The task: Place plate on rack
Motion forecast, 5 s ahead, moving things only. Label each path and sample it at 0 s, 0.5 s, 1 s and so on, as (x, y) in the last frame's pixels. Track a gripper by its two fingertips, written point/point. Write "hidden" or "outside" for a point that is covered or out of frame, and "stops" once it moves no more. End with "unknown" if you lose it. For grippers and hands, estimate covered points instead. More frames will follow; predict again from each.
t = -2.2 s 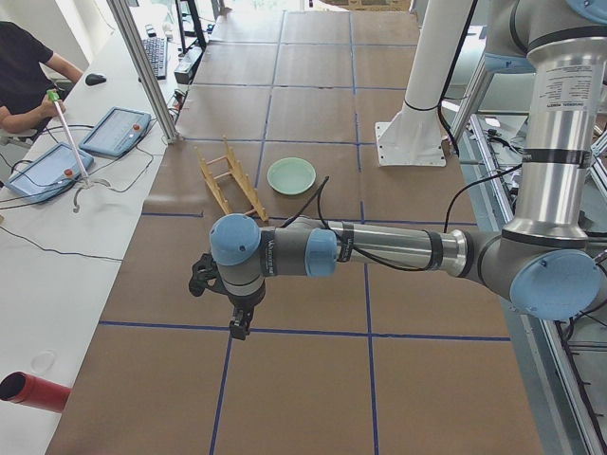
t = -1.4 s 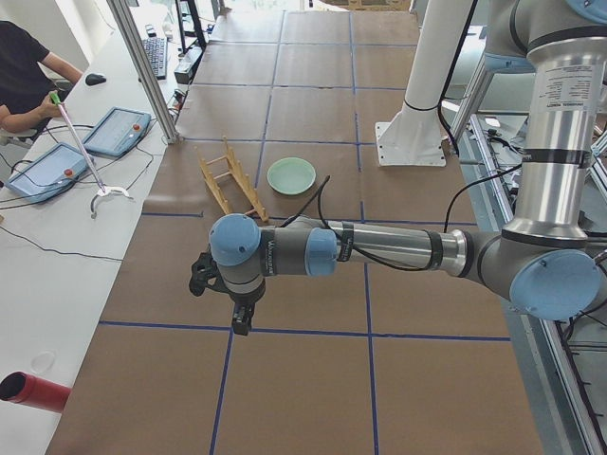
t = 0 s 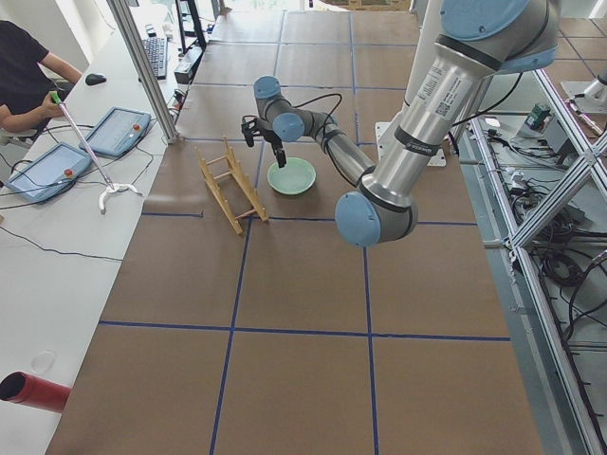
pale green plate: (291, 176) (291, 176) (291, 176) (291, 176) (290, 172) (272, 153) (251, 131) (229, 109) (216, 114) (207, 123) (200, 130)
black robot gripper: (282, 168)/(283, 164) (284, 167)/(285, 163) (287, 166)/(288, 163) (290, 165)/(291, 162) (286, 159)/(287, 156) (272, 140)/(272, 137) (255, 119)/(255, 116) (238, 97)/(238, 95) (224, 105)/(224, 102) (216, 116)/(216, 113) (210, 123)/(210, 120)

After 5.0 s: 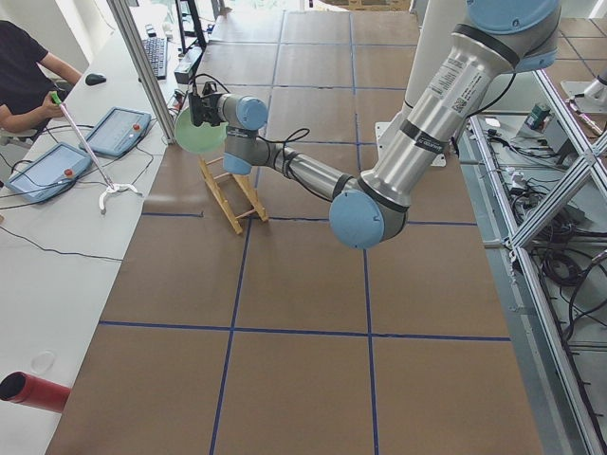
pale green plate: (200, 130) (204, 135) (208, 140) (211, 145) stops
black robot gripper: (210, 123)/(210, 120) (213, 129)/(213, 126) (216, 134)/(216, 131) (219, 140)/(219, 137) (222, 143)/(222, 140) (224, 144)/(224, 139) (220, 162)/(221, 156) (210, 214)/(212, 207) (197, 285)/(200, 279) (203, 315)/(207, 309) (221, 320)/(223, 314)

